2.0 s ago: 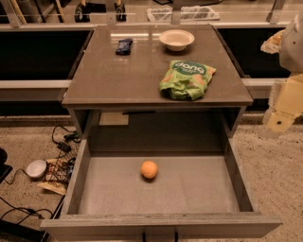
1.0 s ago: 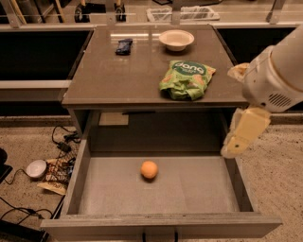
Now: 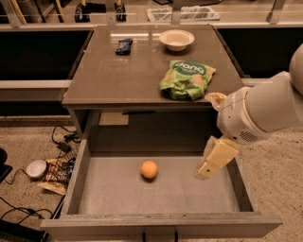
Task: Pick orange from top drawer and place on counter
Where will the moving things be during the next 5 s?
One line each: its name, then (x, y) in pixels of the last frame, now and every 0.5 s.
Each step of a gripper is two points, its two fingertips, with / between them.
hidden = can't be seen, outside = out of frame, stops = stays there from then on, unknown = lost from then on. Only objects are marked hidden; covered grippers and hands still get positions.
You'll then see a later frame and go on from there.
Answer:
robot gripper: (198, 177)/(205, 97) (177, 189)/(184, 114) (156, 201)/(162, 130) (143, 205)/(153, 141) (138, 205)/(150, 147) (136, 201)/(148, 149) (137, 193)/(146, 152) (135, 184)/(142, 161) (134, 183)/(140, 163) (135, 182)/(140, 163) (136, 179)/(142, 160)

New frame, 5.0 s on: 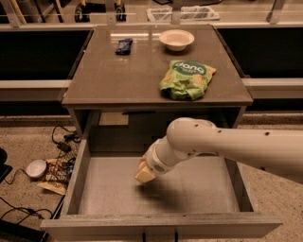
orange: (147, 167) (151, 144) (151, 111) (146, 78) (144, 64) (143, 60) (136, 60) (124, 61) (122, 69) (122, 74) (121, 75)
robot gripper: (136, 179)/(142, 160) (136, 152)/(142, 136) (133, 117)/(141, 104) (128, 84)/(136, 71) (128, 69)/(136, 56) (127, 65)/(135, 53) (120, 64)/(128, 52) (110, 65)/(118, 54) (108, 73)/(116, 60) (108, 79)/(116, 66) (108, 79)/(116, 66)

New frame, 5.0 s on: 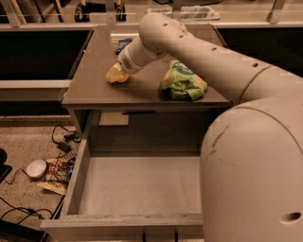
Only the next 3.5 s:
robot gripper: (108, 79)/(116, 66) (107, 79)/(116, 66) (106, 80)/(116, 65) (98, 90)/(119, 54) (98, 82)/(119, 48) (102, 66)/(127, 34) (113, 42)/(147, 7) (131, 37)/(170, 2)

